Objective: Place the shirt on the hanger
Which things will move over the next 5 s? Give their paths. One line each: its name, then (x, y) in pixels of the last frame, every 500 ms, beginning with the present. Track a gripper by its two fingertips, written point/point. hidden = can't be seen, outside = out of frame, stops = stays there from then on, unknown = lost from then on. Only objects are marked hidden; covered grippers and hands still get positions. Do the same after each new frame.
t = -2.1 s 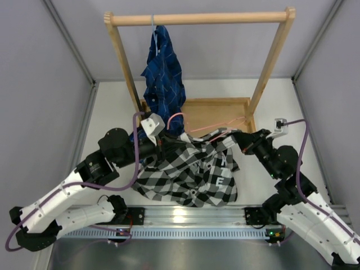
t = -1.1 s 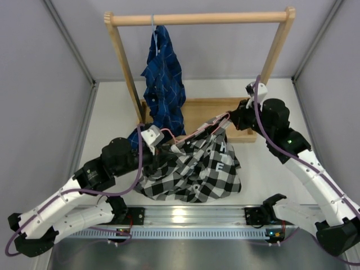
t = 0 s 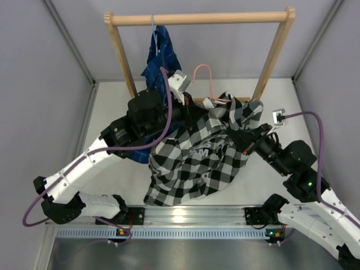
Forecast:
black and white checked shirt: (199, 149) (210, 157) (215, 169) (217, 177) (219, 179) (220, 179) (229, 170) (230, 166) (229, 163) (227, 167) (226, 178)
pink hanger: (212, 106) (225, 121) (236, 142) (242, 163) (245, 167) (250, 167) (265, 164) (268, 157) (268, 151) (260, 158) (258, 171)
robot's left gripper: (206, 109)/(207, 109) (220, 119)/(220, 120) (234, 148)/(234, 149) (234, 156)/(234, 157) (234, 158)/(234, 159) (236, 146)/(233, 167) (172, 129)/(187, 147) (181, 140)/(181, 140) (165, 139)/(174, 139) (192, 128)/(203, 151) (218, 149)/(215, 168)
robot's right gripper: (226, 131)/(227, 131) (245, 153)/(252, 146) (244, 160)/(252, 143) (231, 150)/(237, 137) (248, 147)/(259, 132) (236, 141)/(236, 141) (261, 131)/(262, 130) (262, 126)/(263, 125) (270, 121)/(270, 121) (261, 132)/(261, 131) (254, 149)/(254, 149)

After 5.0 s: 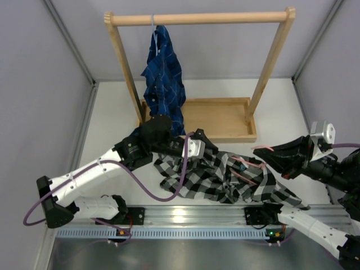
black and white checked shirt: (226, 179) (225, 181) (225, 180) (224, 181) (220, 179) (219, 177) (230, 168) (290, 128) (275, 101) (231, 119) (226, 101)
pink hanger: (258, 172) (254, 175) (252, 177) (250, 181) (251, 178) (254, 172) (263, 151) (339, 108) (301, 73) (235, 86) (240, 51)
robot's left gripper: (218, 150)/(215, 168) (224, 156)/(221, 169) (226, 165)/(226, 166) (224, 167)/(224, 168) (224, 163)/(223, 163) (225, 157)/(225, 158) (222, 118)/(226, 146) (170, 115)/(186, 136) (154, 142)/(170, 156) (138, 143)/(158, 153) (123, 142)/(146, 144)
robot's right gripper: (254, 150)/(254, 150) (247, 156)/(247, 155) (243, 155)/(244, 155) (245, 163)/(253, 145) (256, 192)/(259, 175) (263, 182)/(264, 181) (272, 163)/(273, 163) (342, 131)/(343, 130) (281, 93)/(282, 92) (237, 106)/(238, 106) (240, 70)/(241, 70)

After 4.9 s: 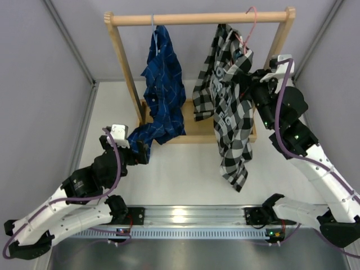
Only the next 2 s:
robot's left gripper: (124, 142)/(146, 144) (118, 136)/(142, 135) (117, 125)/(140, 122) (92, 133)/(112, 124) (88, 143)/(111, 137)
robot's right gripper: (240, 72)/(240, 72) (236, 66)/(236, 66) (227, 79)/(249, 79) (264, 118)/(291, 118) (278, 141)/(306, 143)

